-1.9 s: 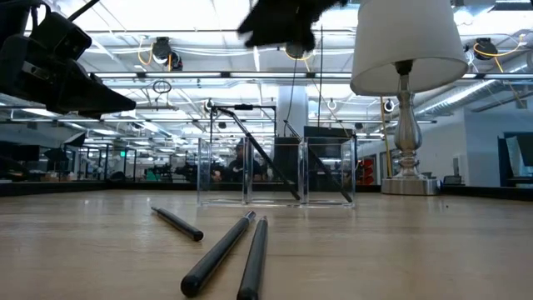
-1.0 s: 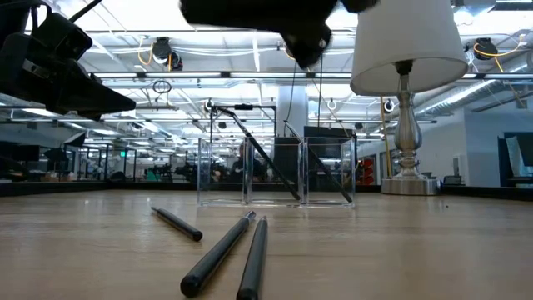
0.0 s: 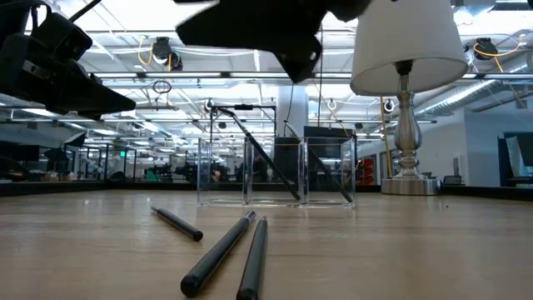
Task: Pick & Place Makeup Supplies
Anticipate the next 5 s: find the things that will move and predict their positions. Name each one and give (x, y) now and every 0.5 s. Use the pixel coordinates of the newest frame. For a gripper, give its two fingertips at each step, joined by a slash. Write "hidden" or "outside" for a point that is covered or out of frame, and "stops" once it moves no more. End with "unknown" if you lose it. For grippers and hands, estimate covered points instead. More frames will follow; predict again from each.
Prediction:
fine-tipped black makeup brush: (254, 260) (254, 260) (254, 260) (254, 260) (254, 260) (254, 260) (268, 258) (340, 248) (405, 233) (421, 226) (408, 211)
robot's right gripper: outside/(169, 5) outside outside (232, 156)/(266, 175) (252, 210)/(285, 220) (243, 209)/(275, 217) (290, 258)/(315, 257) (331, 296)/(348, 289) (371, 298)/(372, 295) outside (345, 235)/(345, 235)

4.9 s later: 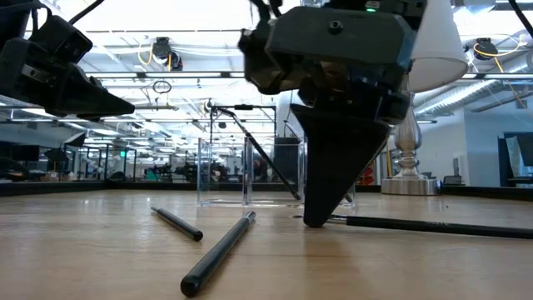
fine-tipped black makeup brush: (421, 226) (360, 152) (300, 78) (257, 44) (240, 68) (224, 93) (222, 127) (227, 152) stops
robot's right gripper: (370, 268)/(370, 268) (301, 150)/(301, 150) (241, 62)/(241, 62) outside outside (210, 40)/(210, 40) (207, 84)/(207, 84) (212, 109)/(212, 109) (206, 82)/(212, 86) outside outside/(144, 5)

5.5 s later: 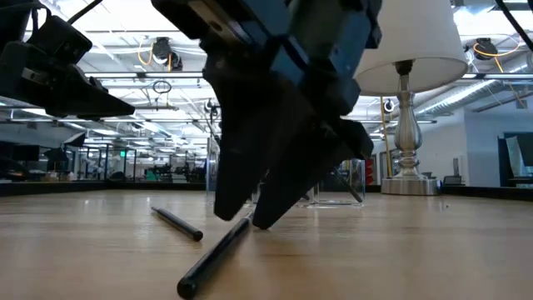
black brush with silver ferrule: (215, 255) (218, 255) (298, 249) (315, 231) (322, 224) (323, 224) (324, 224) (327, 223) (331, 222) (335, 221) (339, 220)
robot's right gripper: (215, 210)/(252, 222) (234, 228)/(267, 233) (306, 290)/(314, 281) (329, 293)/(329, 291) (322, 297)/(322, 296) (309, 293)/(309, 293) (276, 235)/(276, 235) (269, 218)/(269, 218) (271, 220)/(273, 220) (285, 219)/(292, 219) (334, 222)/(336, 220)

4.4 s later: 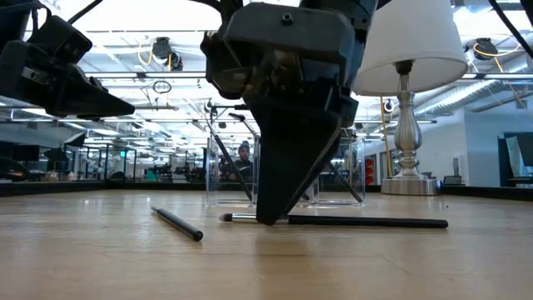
black brush with silver ferrule: (334, 221) (338, 220) (342, 219) (346, 218) (348, 220) (364, 235) (365, 255) (356, 276) (371, 255) (392, 223) (392, 223)
slim black makeup pencil: (177, 223) (177, 223) (177, 223) (177, 223) (177, 223) (171, 224) (165, 225) stops
robot's right gripper: (273, 223)/(282, 222) (329, 217)/(332, 216) (383, 282)/(383, 274) (394, 293)/(394, 293) (340, 195)/(341, 195) (229, 123)/(231, 125) (223, 114)/(249, 159) (293, 289)/(301, 269) (435, 272)/(425, 254) (466, 285)/(459, 279) (426, 283)/(419, 274)

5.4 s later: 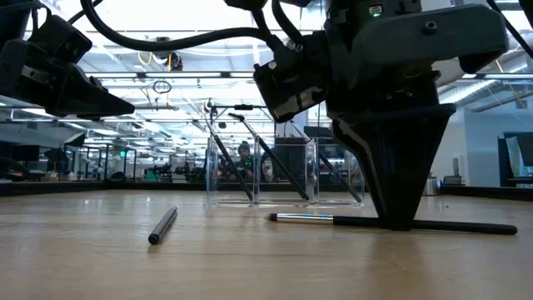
black brush with silver ferrule: (392, 223) (392, 223) (392, 223) (392, 223) (389, 223) (390, 223) (375, 216) stops
robot's right gripper: (393, 270)/(388, 261) (370, 267)/(368, 260) (356, 274)/(356, 266) outside outside (355, 242)/(355, 242) (350, 208)/(350, 208) (347, 199)/(347, 199) (303, 185)/(305, 184) (254, 188)/(262, 187) (271, 219)/(276, 216)

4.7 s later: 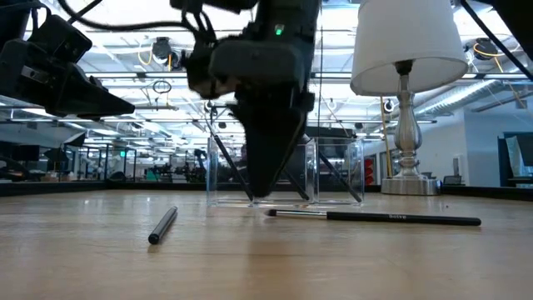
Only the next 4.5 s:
fine-tipped black makeup brush: (227, 155) (230, 155) (230, 155) (220, 155) (211, 155) (213, 153) (225, 155) stops
black brush with silver ferrule: (374, 217) (379, 217) (367, 214) (350, 216) (332, 218) (331, 218) (330, 216) (333, 216) stops
robot's right gripper: (256, 196)/(263, 195) (280, 221)/(284, 219) (280, 222)/(280, 222) (264, 221)/(264, 221) (228, 218)/(233, 219) (234, 211)/(242, 212) (238, 175)/(246, 178) (205, 173)/(215, 177) (221, 205)/(231, 205) (227, 207)/(235, 208)

